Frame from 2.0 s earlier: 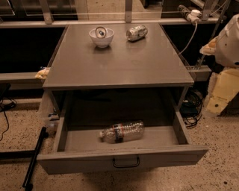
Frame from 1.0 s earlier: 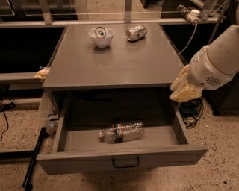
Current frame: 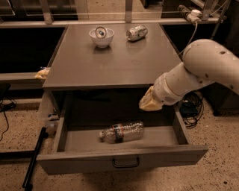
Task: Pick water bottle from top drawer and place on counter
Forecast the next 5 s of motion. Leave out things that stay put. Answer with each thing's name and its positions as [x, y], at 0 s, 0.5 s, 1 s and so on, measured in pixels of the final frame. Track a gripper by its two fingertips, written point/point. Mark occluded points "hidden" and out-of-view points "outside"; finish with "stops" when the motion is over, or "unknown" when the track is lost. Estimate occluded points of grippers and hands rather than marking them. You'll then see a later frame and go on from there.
robot gripper with yellow fingers: [140, 104]/[141, 108] [138, 108]/[139, 111] [136, 111]/[136, 115] [136, 113]/[136, 117] [135, 115]/[136, 119] [134, 117]/[135, 120] [133, 113]/[134, 131] [131, 112]/[131, 134] [128, 112]/[128, 137] [127, 113]/[128, 139] [131, 117]/[131, 138]

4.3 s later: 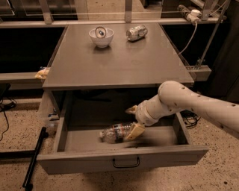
clear plastic water bottle: [123, 132] [125, 132] [127, 131] [129, 123] [133, 101] [136, 81] [136, 71] [137, 62] [136, 53] [132, 58] [131, 62]
robot gripper with yellow fingers: [126, 111]/[126, 139] [129, 116]/[130, 138] [133, 120]/[134, 137] [136, 116]/[138, 129] [140, 95]/[141, 107] [144, 75]/[145, 87] [145, 66]/[146, 78] [145, 58]/[146, 69] [143, 50]/[143, 60] [141, 55]/[140, 65] [139, 59]/[138, 68]

